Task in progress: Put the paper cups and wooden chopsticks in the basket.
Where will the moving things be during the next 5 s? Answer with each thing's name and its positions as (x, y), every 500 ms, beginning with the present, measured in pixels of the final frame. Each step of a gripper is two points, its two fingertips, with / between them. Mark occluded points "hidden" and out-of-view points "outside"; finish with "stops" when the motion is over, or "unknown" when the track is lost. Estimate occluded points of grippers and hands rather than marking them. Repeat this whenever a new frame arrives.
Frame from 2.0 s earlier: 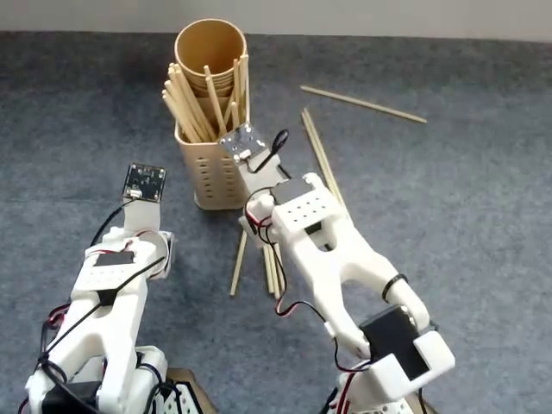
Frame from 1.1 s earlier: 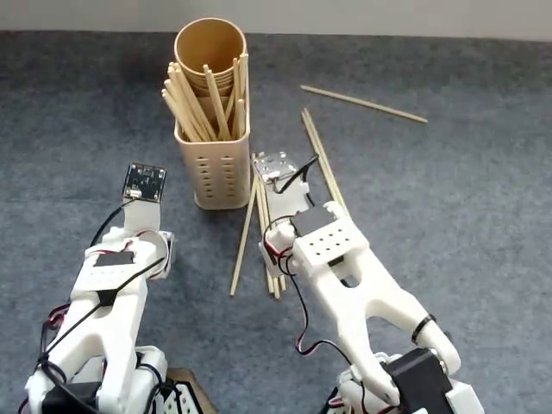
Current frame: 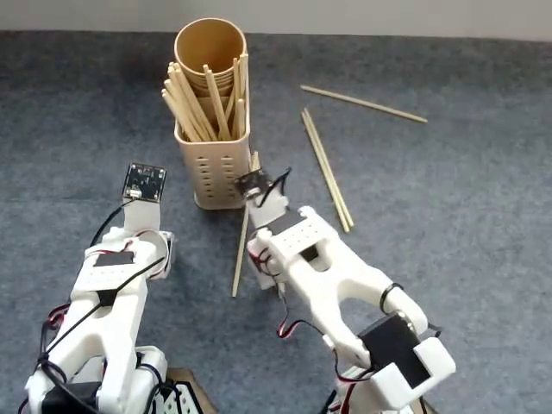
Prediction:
wooden chopstick: (267, 220) (306, 143) (252, 73) (236, 95) (220, 116) stops
left gripper: (148, 235)/(155, 235) (148, 235)/(155, 235) (148, 235)/(155, 235) (148, 235)/(155, 235) (148, 235)/(155, 235) (148, 235)/(155, 235) (148, 235)/(155, 235) (148, 235)/(155, 235) (144, 233)/(151, 233) (139, 231)/(146, 231) (134, 229)/(141, 229)
right gripper: (270, 258)/(277, 254) (312, 200)/(319, 198) (254, 132)/(261, 129) (226, 103)/(241, 100) (198, 75)/(221, 72) (231, 156)/(253, 148) (254, 209)/(275, 198) (260, 218)/(280, 208) (264, 231)/(284, 221) (267, 244)/(287, 234) (270, 257)/(290, 247)

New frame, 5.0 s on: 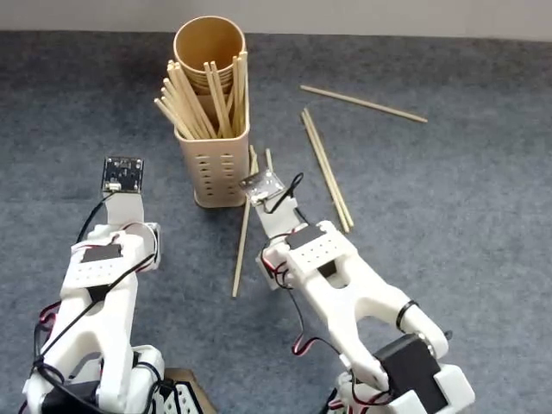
wooden chopstick: (267, 213) (265, 214) (264, 201) (267, 132) (269, 62) (204, 41) (225, 53) (218, 104) stops
wooden chopstick: (279, 217) (278, 215) (277, 200) (276, 131) (276, 62) (209, 41) (230, 53) (234, 106) stops
left gripper: (134, 229)/(141, 229) (134, 229)/(141, 229) (135, 229)/(142, 229) (138, 230)/(145, 231) (141, 232)/(148, 233) stops
right gripper: (270, 257)/(290, 247) (268, 253)/(286, 244) (267, 236)/(283, 228) (267, 166)/(282, 160) (267, 97)/(281, 91) (204, 59)/(216, 55) (214, 69)/(235, 62) (221, 113)/(251, 102) (240, 184)/(267, 175) (245, 223)/(269, 219) (248, 251)/(270, 247)

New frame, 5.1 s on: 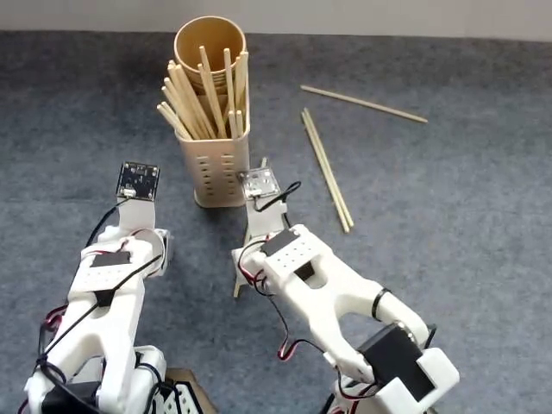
wooden chopstick: (250, 227) (250, 227) (250, 227) (250, 227) (259, 225) (280, 221) (293, 227) (291, 195) (285, 134) (279, 73) (205, 30)
right gripper: (248, 257)/(271, 252) (243, 250)/(267, 247) (237, 256)/(261, 251) (230, 262)/(254, 255) (244, 263)/(263, 258) (275, 251)/(286, 249) (290, 241)/(298, 239) (289, 213)/(298, 209) (285, 170)/(294, 167) (281, 128)/(290, 124) (198, 30)/(210, 28)

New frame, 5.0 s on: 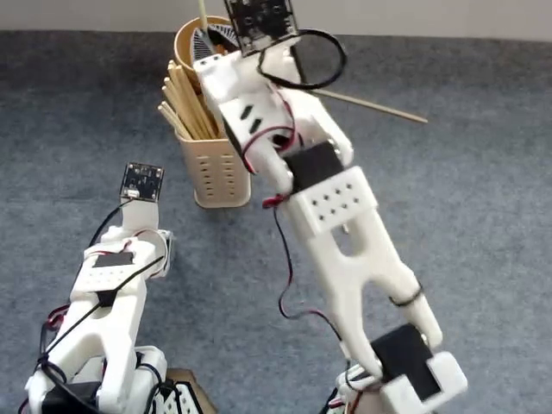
wooden chopstick: (217, 119) (217, 119) (202, 122) stops
wooden chopstick: (215, 105) (215, 105) (205, 121) stops
wooden chopstick: (205, 30) (207, 53) (198, 124) stops
wooden chopstick: (325, 172) (325, 172) hidden hidden hidden (335, 167) (303, 146) (251, 112) (199, 77) (193, 77) (218, 110)
wooden chopstick: hidden (329, 167) hidden hidden hidden (339, 163) (307, 142) (255, 107) (202, 72) (192, 70) (210, 88)
right gripper: (198, 30)/(210, 28) (210, 77)/(226, 72) (249, 100)/(272, 91) (305, 140)/(327, 131) (320, 175)/(338, 168) (332, 178)/(344, 173) (306, 160)/(315, 156) (254, 127)/(264, 124) (202, 95)/(214, 91) (190, 79)/(201, 76) (205, 77)/(215, 74)

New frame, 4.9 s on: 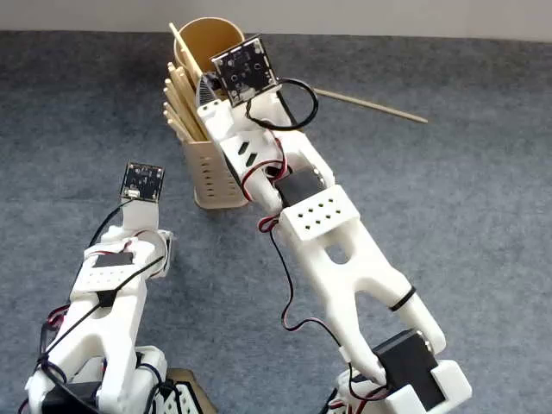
wooden chopstick: (211, 97) (233, 168) (218, 236) (210, 242) (206, 246) (206, 246) (214, 204) (193, 81) (193, 54) (201, 66) (204, 119)
wooden chopstick: (207, 85) (215, 98) (205, 113) (207, 115) stops
left gripper: (147, 235)/(154, 235) (149, 235)/(156, 235) (146, 234)/(153, 235) (125, 231)/(132, 231) (90, 229)/(97, 227) (90, 229)/(97, 227) (90, 229)/(97, 227) (94, 226)/(101, 224) (99, 227)/(106, 225) stops
right gripper: (202, 76)/(212, 72) (211, 87)/(222, 83) (198, 122)/(213, 112) (213, 186)/(227, 174) (223, 263)/(234, 249) (234, 269)/(240, 263) (240, 233)/(246, 228) (223, 137)/(232, 132) (193, 66)/(207, 62) (215, 82)/(244, 76) (224, 78)/(250, 69)

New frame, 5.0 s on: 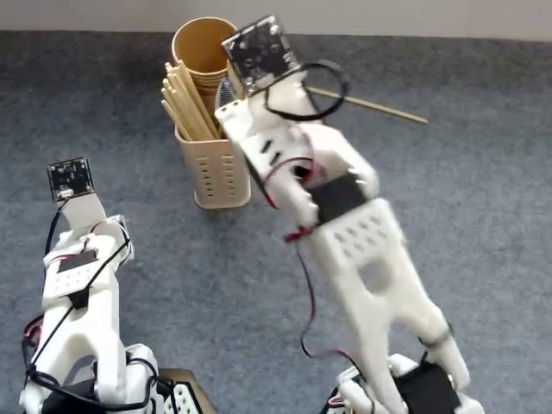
wooden chopstick: (364, 104) (364, 104) (364, 104) (363, 105) (358, 114) (357, 116) (357, 116) (357, 116) (356, 116) (350, 124) (348, 126)
left gripper: (101, 227)/(108, 225) (106, 225)/(113, 224) (111, 226)/(118, 225) stops
right gripper: (224, 78)/(250, 69) (398, 110)/(427, 109) (397, 96)/(421, 97) (384, 111)/(404, 110) (385, 127)/(398, 125) (391, 104)/(409, 102) (382, 116)/(401, 114) (377, 133)/(392, 130) (381, 126)/(392, 124) (378, 141)/(388, 136) (381, 130)/(394, 125)

